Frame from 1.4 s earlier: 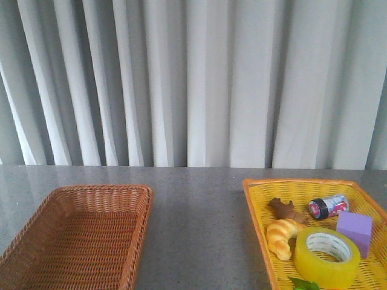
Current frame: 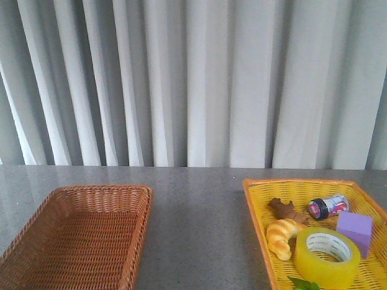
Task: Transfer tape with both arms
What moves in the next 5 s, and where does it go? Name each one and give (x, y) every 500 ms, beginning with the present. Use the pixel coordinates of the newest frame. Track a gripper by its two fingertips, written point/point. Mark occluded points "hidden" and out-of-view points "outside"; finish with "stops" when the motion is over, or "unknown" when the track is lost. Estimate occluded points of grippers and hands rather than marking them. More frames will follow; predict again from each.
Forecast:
yellow tape roll: (327, 258) (327, 258) (327, 258) (327, 258) (327, 258) (327, 258) (327, 258) (328, 259) (328, 259) (291, 239) (244, 212)
robot's right gripper: outside outside outside outside outside outside (358, 248)/outside (341, 264)/(370, 269) (345, 267)/(357, 269) (356, 226)/(369, 228) (261, 205)/(271, 203)

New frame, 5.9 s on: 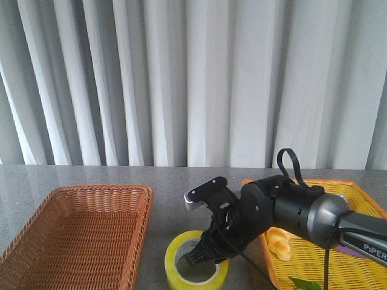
yellow tape roll: (197, 262) (199, 268) (199, 268) (199, 268) (199, 268) (199, 268) (199, 268) (198, 269) (187, 241) (118, 189) (74, 210)
robot's left gripper: outside outside outside/(4, 258) (87, 227)/(112, 245) (151, 229)/(173, 248) (176, 232)/(196, 249) (181, 252)/(197, 266) (185, 257)/(192, 263) (178, 234)/(185, 240) (105, 161)/(114, 166) (59, 202)/(68, 205)
robot's right gripper: (207, 255)/(216, 249) (208, 225)/(228, 214) (306, 240)/(328, 233) outside outside stops

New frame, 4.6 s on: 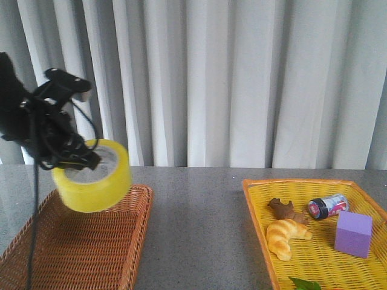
yellow tape roll: (92, 176) (77, 218) (88, 247) (87, 251) stops
robot's left gripper: (78, 160)/(87, 164) (64, 217)/(72, 220) (72, 233)/(81, 237) (58, 217)/(83, 226) (15, 172)/(48, 180) outside outside outside outside outside outside

